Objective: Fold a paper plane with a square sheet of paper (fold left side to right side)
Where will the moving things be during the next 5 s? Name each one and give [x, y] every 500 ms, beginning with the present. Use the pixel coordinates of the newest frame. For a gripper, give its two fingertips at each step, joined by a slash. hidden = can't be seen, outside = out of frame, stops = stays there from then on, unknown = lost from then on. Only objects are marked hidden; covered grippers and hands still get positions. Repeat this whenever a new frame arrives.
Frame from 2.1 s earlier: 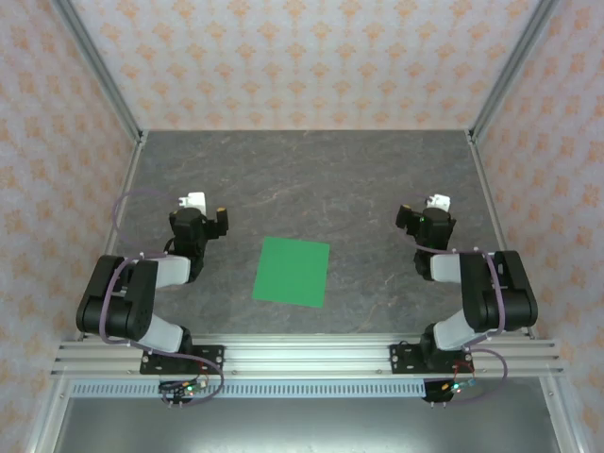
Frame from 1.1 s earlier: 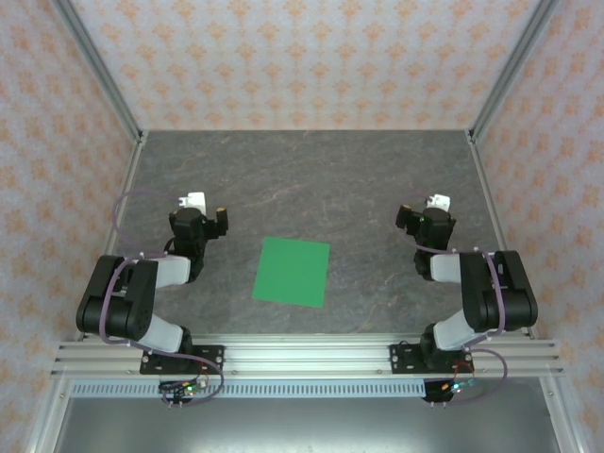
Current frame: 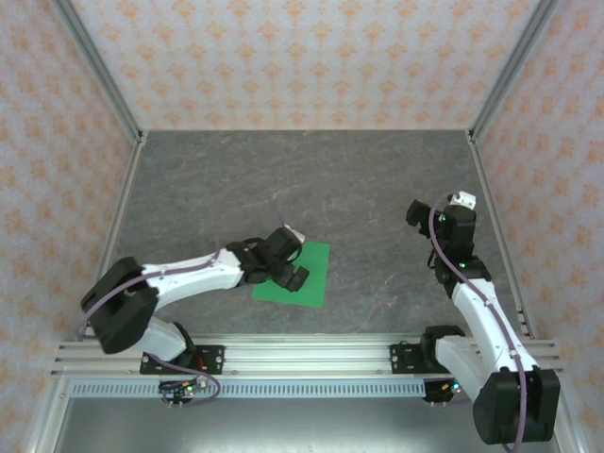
green square paper sheet: [292, 272] [295, 271] [310, 266] [315, 254] [316, 251] [316, 251] [316, 251] [315, 250] [311, 250] [314, 221] [316, 194]
robot's left gripper: [271, 256]/[299, 274] [284, 257]/[311, 273] [300, 248]/[328, 263] [310, 233]/[334, 250] [289, 230]/[317, 242] [291, 262]/[317, 262] [292, 263]/[317, 262] [292, 262]/[317, 261] [280, 250]/[305, 247] [244, 223]/[266, 214] [256, 185]/[271, 187]
robot's right gripper: [420, 204]/[453, 217] [419, 206]/[452, 219] [418, 206]/[451, 219] [413, 208]/[445, 220] [361, 205]/[390, 211] [324, 213]/[351, 215] [324, 223]/[350, 224] [318, 238]/[341, 237] [323, 244]/[328, 244] [328, 214]/[330, 215] [331, 182]/[332, 182]

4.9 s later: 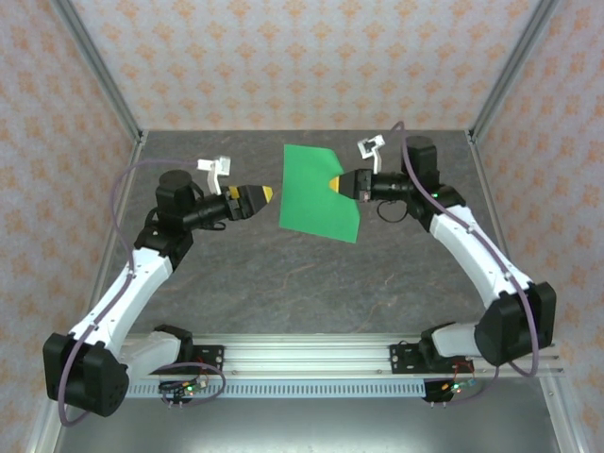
green square paper sheet: [318, 193] [309, 200] [307, 203] [311, 218] [312, 237] [311, 240] [314, 240] [317, 240] [319, 240] stops
robot's left gripper: [255, 192]/[271, 191] [272, 184]/[282, 192] [281, 192]/[282, 193] [290, 217]/[291, 217] [290, 233]/[292, 233] [289, 237]/[298, 234] [312, 232]/[325, 226] [305, 232]/[320, 227] [303, 229]/[317, 224] [313, 239]/[327, 233] [315, 237]/[328, 231]
robot's right gripper: [330, 185]/[331, 185] [320, 193]/[320, 192] [319, 190]/[321, 188] [340, 191]/[361, 191] [333, 224]/[339, 229] [331, 225]/[338, 230] [331, 225]/[338, 230] [331, 226]/[338, 230] [331, 226]/[338, 230] [331, 224]/[337, 229] [333, 208]/[341, 215]

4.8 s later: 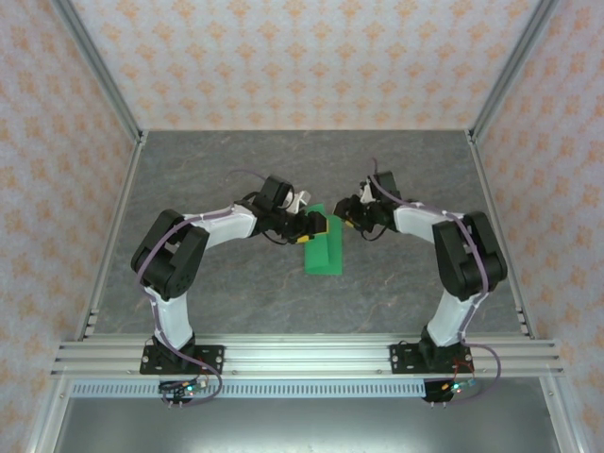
robot's left gripper: [315, 237]/[328, 231] [315, 237]/[328, 231] [315, 237]/[328, 231] [312, 237]/[326, 232] [300, 239]/[316, 235] [307, 245]/[320, 243] stops
robot's right gripper: [335, 214]/[342, 220] [330, 224]/[337, 231] [323, 223]/[326, 228] [327, 231]/[327, 231] [335, 234]/[335, 234] [338, 235]/[339, 235] [341, 228]/[351, 233] [352, 220]/[365, 225] stops

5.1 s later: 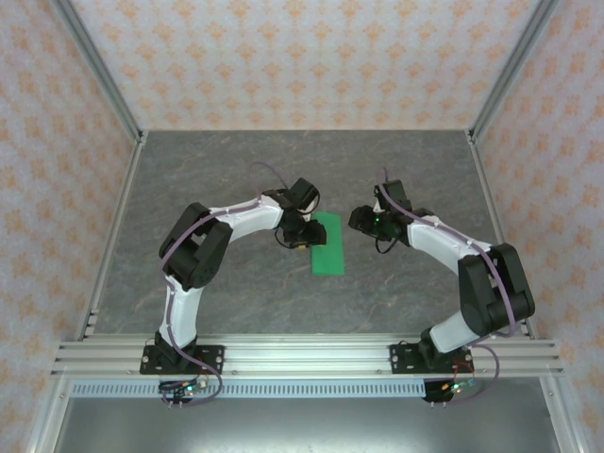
robot's left gripper: [308, 247]/[322, 245] [308, 247]/[321, 246] [308, 247]/[322, 246] [308, 247]/[321, 246] [308, 247]/[321, 246] [306, 236]/[322, 235] [324, 232]/[335, 230] [315, 246]/[325, 244] [302, 246]/[311, 244] [319, 236]/[327, 235] [315, 240]/[323, 239]
robot's right gripper: [353, 222]/[367, 227] [353, 222]/[367, 227] [352, 224]/[361, 228] [339, 240]/[340, 241] stops

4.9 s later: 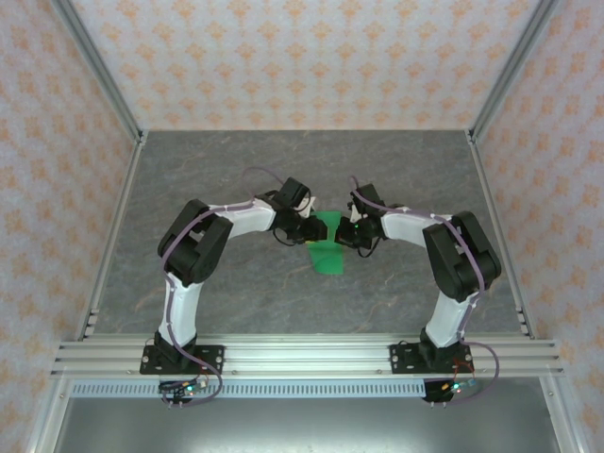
robot's left gripper: [317, 240]/[325, 239] [301, 236]/[309, 234] [319, 231]/[326, 229] [319, 233]/[326, 232] [319, 234]/[326, 233] [319, 234]/[326, 233] [319, 240]/[327, 240] [318, 254]/[325, 254] [320, 264]/[327, 265] [321, 272]/[329, 273] [324, 281]/[331, 282]
robot's right gripper: [338, 242]/[339, 242] [338, 242]/[339, 242] [338, 242]/[339, 242] [338, 242]/[339, 242] [339, 213]/[340, 214] [330, 221]/[330, 221] stops

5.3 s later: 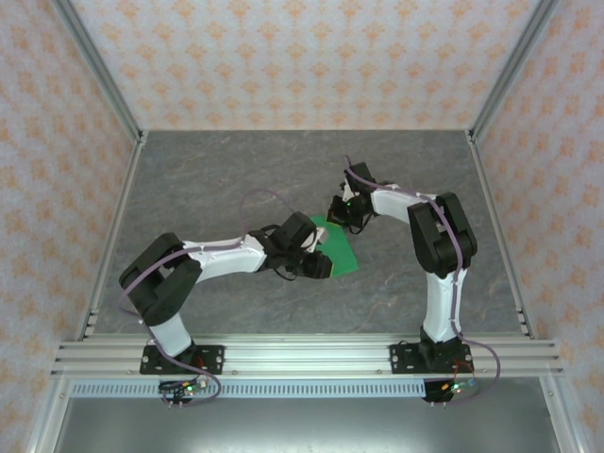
robot's left gripper: [323, 272]/[330, 273] [327, 270]/[334, 271] [329, 274]/[336, 275] [331, 284]/[338, 286] [327, 250]/[334, 251] [328, 258]/[334, 259] [328, 258]/[334, 258] [327, 258]/[334, 258] [332, 248]/[339, 248] [325, 240]/[332, 240] [318, 234]/[325, 233]
robot's right gripper: [330, 222]/[331, 223] [330, 222]/[331, 223] [330, 222]/[331, 223] [330, 222]/[331, 223] [330, 222]/[331, 223] [329, 221]/[330, 221] [341, 194]/[350, 196] [351, 258]/[353, 259] stops

